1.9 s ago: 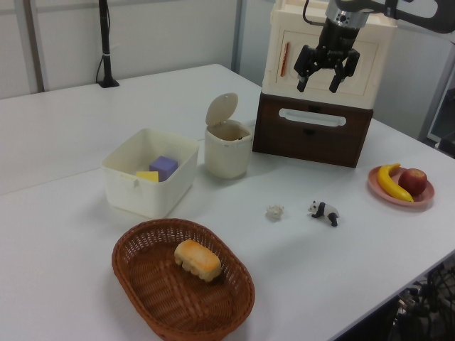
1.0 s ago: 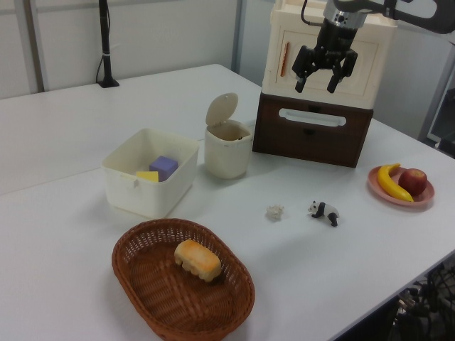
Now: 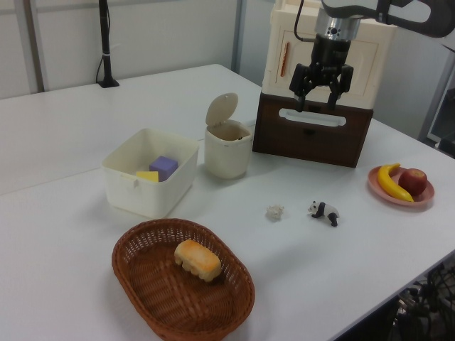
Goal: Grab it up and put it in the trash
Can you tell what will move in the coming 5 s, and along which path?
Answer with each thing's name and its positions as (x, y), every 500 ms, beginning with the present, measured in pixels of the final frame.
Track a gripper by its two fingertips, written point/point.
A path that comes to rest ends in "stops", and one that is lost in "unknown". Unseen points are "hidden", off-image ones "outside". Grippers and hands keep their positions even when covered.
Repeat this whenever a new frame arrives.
crumpled white paper ball: (274, 212) (274, 212) (274, 212) (274, 212) (274, 212) (274, 212) (275, 212) (276, 210) (274, 204) (263, 164) (256, 132)
gripper: (329, 109)/(299, 111) (296, 139)/(268, 143) (296, 161)/(268, 165) (295, 181)/(269, 188) (293, 195)/(267, 202) (291, 202)/(266, 210) (290, 204)/(265, 212) (284, 207)/(270, 212) (278, 207)/(273, 209) (265, 162)/(261, 164) (258, 128)/(253, 129)

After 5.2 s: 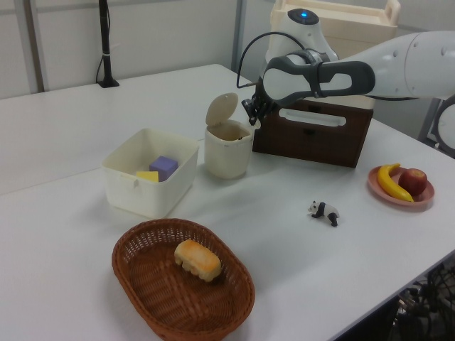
crumpled white paper ball: (255, 124) (248, 120) (242, 123) (237, 129) hidden hidden hidden hidden hidden hidden hidden
gripper: (257, 122)/(252, 123) (251, 117)/(246, 118) (245, 120)/(240, 121) (239, 127)/(234, 128) (248, 125)/(229, 131) (252, 120)/(228, 128) (280, 98)/(254, 106) (309, 92)/(279, 97) (331, 94)/(302, 95) (334, 97)/(307, 99) (334, 98)/(307, 100)

